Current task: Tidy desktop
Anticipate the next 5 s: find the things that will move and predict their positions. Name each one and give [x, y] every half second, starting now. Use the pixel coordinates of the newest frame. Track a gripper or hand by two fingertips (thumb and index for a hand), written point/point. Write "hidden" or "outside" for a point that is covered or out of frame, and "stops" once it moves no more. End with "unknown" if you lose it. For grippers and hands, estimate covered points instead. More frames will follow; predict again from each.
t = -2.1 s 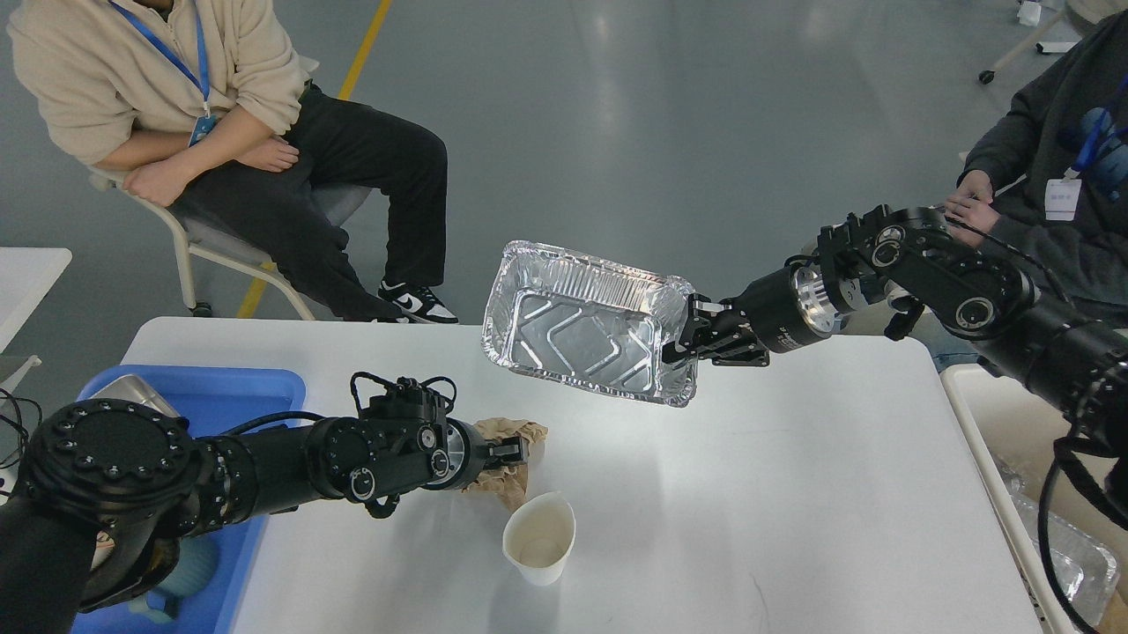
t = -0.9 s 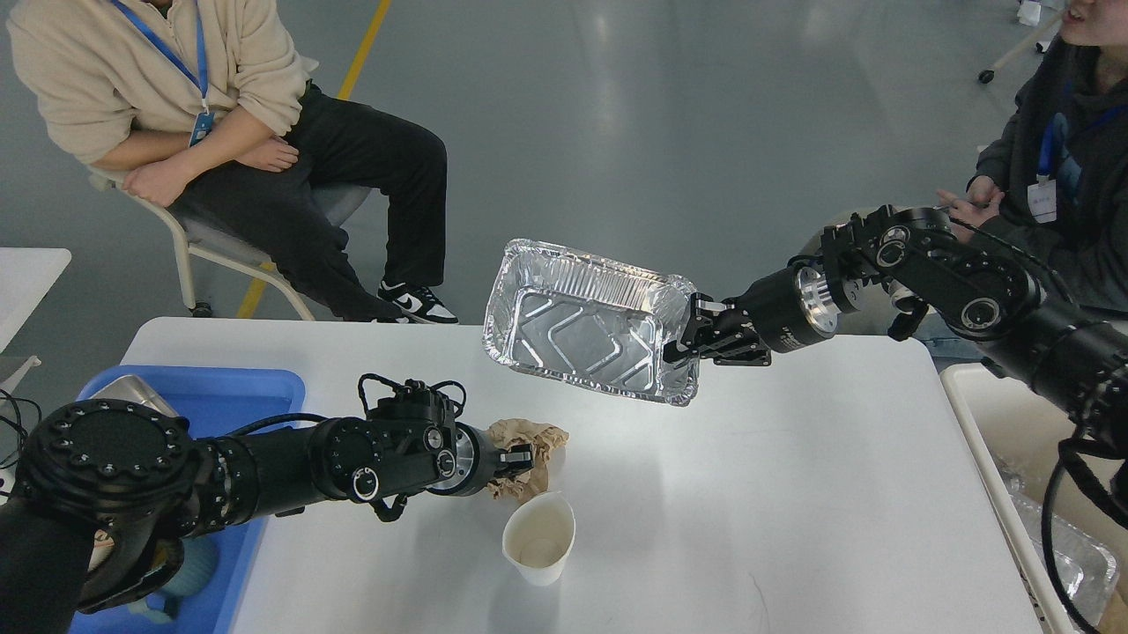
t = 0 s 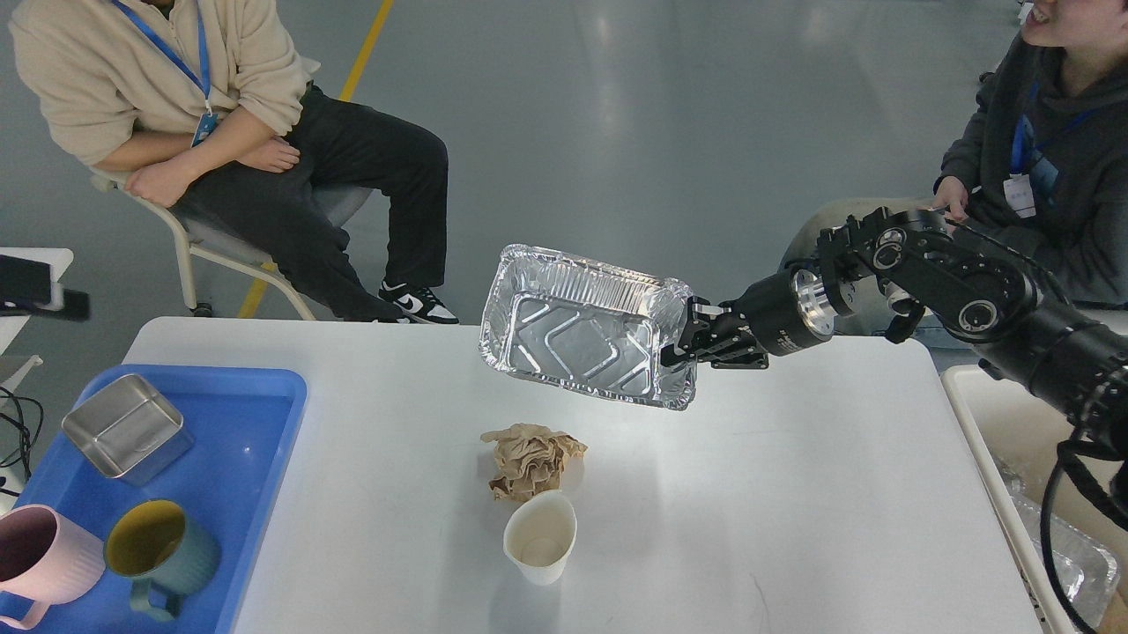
white paper cup: [539, 537] [539, 537] [539, 537] [539, 537] [539, 537] [539, 530] [539, 520] [630, 421] [670, 242] [604, 234] [610, 290]
hand of person in beige on the left: [139, 171]/[125, 187] [139, 171]/[125, 187] [138, 171]/[123, 187] [138, 171]/[123, 187] [139, 171]/[125, 187] [138, 171]/[123, 187] [138, 171]/[123, 187] outside [256, 9]/[245, 7] [298, 155]/[290, 175] outside
hand of person in beige on the right: [285, 141]/[301, 153] [285, 141]/[301, 153] [282, 141]/[298, 153] [282, 141]/[298, 153] [285, 141]/[301, 153] [282, 141]/[298, 153] [282, 141]/[298, 153] outside [284, 141]/[300, 155] [316, 139]/[325, 157] outside
hand of person in dark hoodie on the left: [959, 210]/[939, 215] [1016, 214]/[995, 219] [1043, 241]/[1022, 251] [1065, 241]/[1043, 252] [1071, 241]/[1050, 252] [1069, 242]/[1048, 253] [1068, 241]/[1047, 252] [1058, 240]/[1035, 250] [1041, 236]/[1018, 248] [1023, 224]/[1000, 237] [1013, 221]/[992, 233]
hand of person in dark hoodie on the right: outside [991, 214]/[974, 214] [1013, 241]/[992, 237] [1048, 250]/[1026, 254] [1057, 250]/[1034, 257] [1063, 247]/[1038, 255] [1074, 243]/[1046, 252] [1064, 243]/[1034, 249] [1048, 240]/[1021, 247] [1032, 228]/[1002, 235] [1019, 224]/[989, 231]
robot's left gripper: [104, 310]/[15, 339] outside [450, 426]/[379, 415] [505, 484]/[440, 466] [522, 513]/[476, 497] [530, 522]/[523, 519] [520, 500]/[520, 500] [612, 386]/[612, 386] [653, 245]/[653, 245] [574, 215]/[574, 215] [592, 287]/[575, 286]

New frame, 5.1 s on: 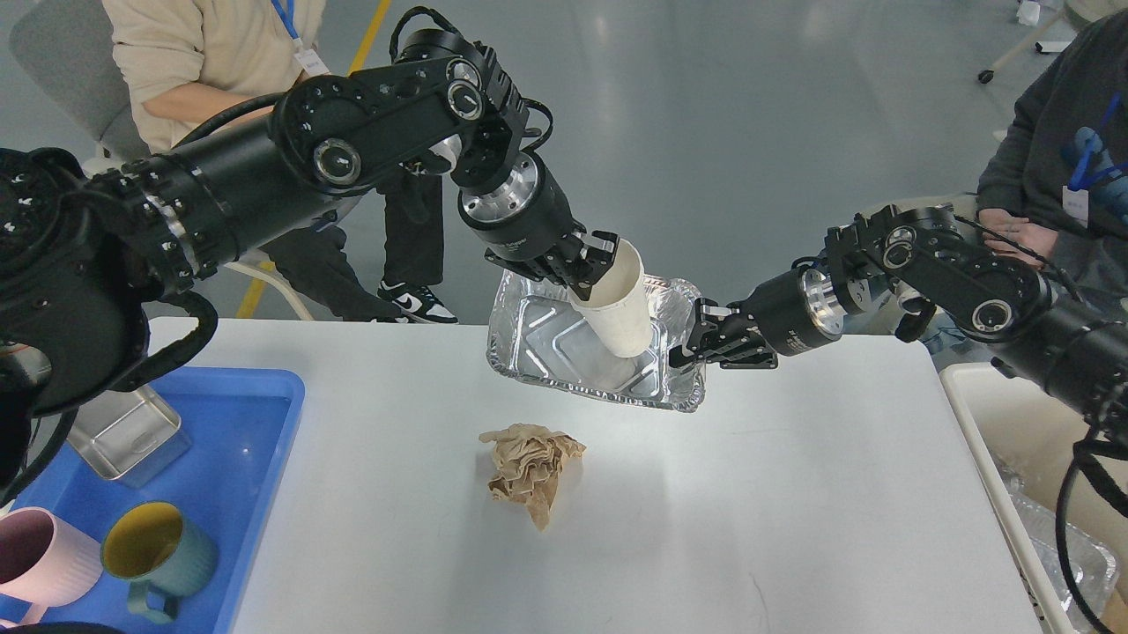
aluminum foil tray: [596, 333] [597, 333] [596, 336] [584, 344] [573, 352] [620, 351] [677, 351] stops
crumpled brown paper: [532, 467] [532, 467] [532, 467] [532, 467] [532, 467] [532, 467] [532, 467] [532, 467] [538, 470] [548, 465] [512, 456]
white paper cup: [612, 298] [643, 329] [642, 333] [634, 346] [628, 359] [673, 359] [726, 360] [729, 364] stops
robot's left gripper: [597, 289]/[572, 287] [642, 260]/[564, 262] [559, 149]/[482, 168] [282, 326]/[207, 351] [75, 344]/[1, 397] [218, 373]/[140, 400] [446, 386]/[381, 395] [550, 429]/[489, 434] [563, 454]/[503, 452] [559, 481]/[525, 476] [541, 486]/[541, 486]
robot's right gripper: [667, 364]/[667, 364] [668, 364]/[668, 364] [667, 370]/[667, 370] [661, 376]/[661, 376] [644, 383]/[644, 383] [652, 379]/[652, 379] [742, 386]/[742, 386] [748, 393]/[748, 393] stops

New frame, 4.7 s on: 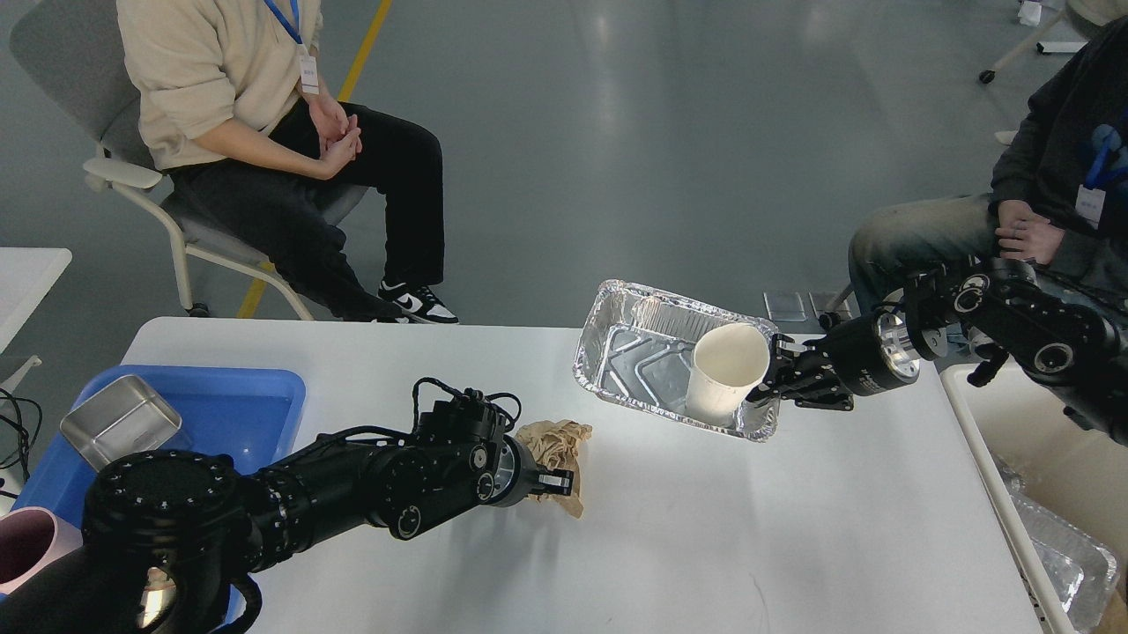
crumpled brown paper: [552, 461] [481, 451] [430, 307] [446, 69] [543, 86] [608, 209] [659, 302] [668, 338] [674, 358] stops
hand of person in dark hoodie on the left: [1027, 215]/[1008, 227] [1024, 214]/[1005, 226] [1023, 212]/[1003, 225] [1031, 209]/[1007, 222] [1039, 210]/[1010, 222] [1029, 219]/[1004, 229] [1012, 229]/[990, 238] [1005, 226]/[984, 234] [1009, 217]/[988, 226] [1013, 205]/[992, 216] [999, 198]/[980, 209]
hand of person in dark hoodie on the right: [1026, 222]/[998, 232] [1023, 221]/[994, 230] [1022, 219]/[991, 228] [1023, 216]/[991, 222] [1024, 217]/[992, 221] [1018, 226]/[988, 229] [1006, 236]/[978, 238] [998, 231]/[970, 234] [1001, 221]/[974, 225] [1002, 210]/[978, 215] [985, 206]/[962, 212]
robot's left gripper: [542, 479]/[541, 479] [518, 470]/[518, 470] [354, 370]/[354, 370] [439, 76]/[439, 76] [573, 212]/[573, 212] [632, 301]/[632, 301] [646, 325]/[639, 324] [689, 321]/[619, 319] [711, 284]/[638, 288] [600, 179]/[540, 213] [401, 176]/[411, 246]

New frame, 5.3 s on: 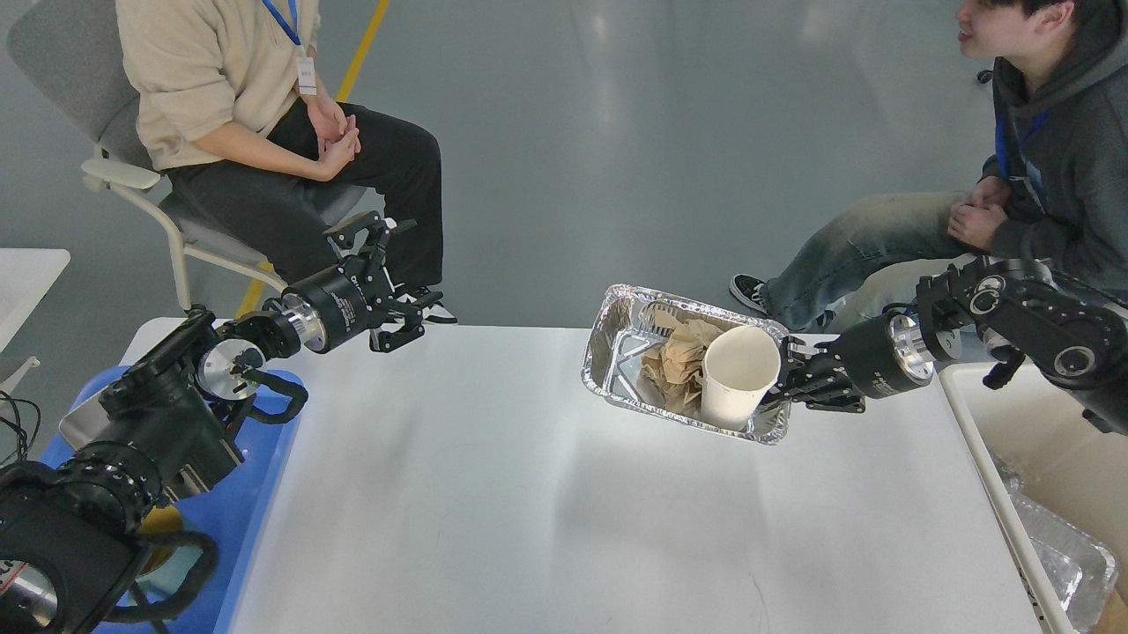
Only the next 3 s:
aluminum foil tray: [686, 365] [739, 361] [913, 359] [1076, 415] [1126, 473] [1069, 551] [1062, 547]
crumpled brown paper: [684, 363] [735, 357] [908, 353] [1063, 398] hidden [1036, 516] [1043, 543]
white paper cup: [739, 375] [787, 374] [956, 380] [1102, 433] hidden [1056, 567] [1092, 607]
hand of person in dark hoodie on the left: [992, 194]/[973, 206] [1027, 196]/[1007, 207] [1039, 197]/[1021, 210] stops
hand of person in dark hoodie on the right: [976, 204]/[953, 210] [1008, 206]/[987, 215] [1025, 206]/[1002, 213] stops
robot's left gripper: [415, 227]/[437, 292] [417, 247]/[447, 310] [405, 244]/[441, 304] [398, 240]/[439, 299] stops
robot's right gripper: [752, 401]/[752, 401] [789, 399]/[789, 399] [981, 417]/[981, 417] outside outside outside [1077, 280]/[1037, 344]

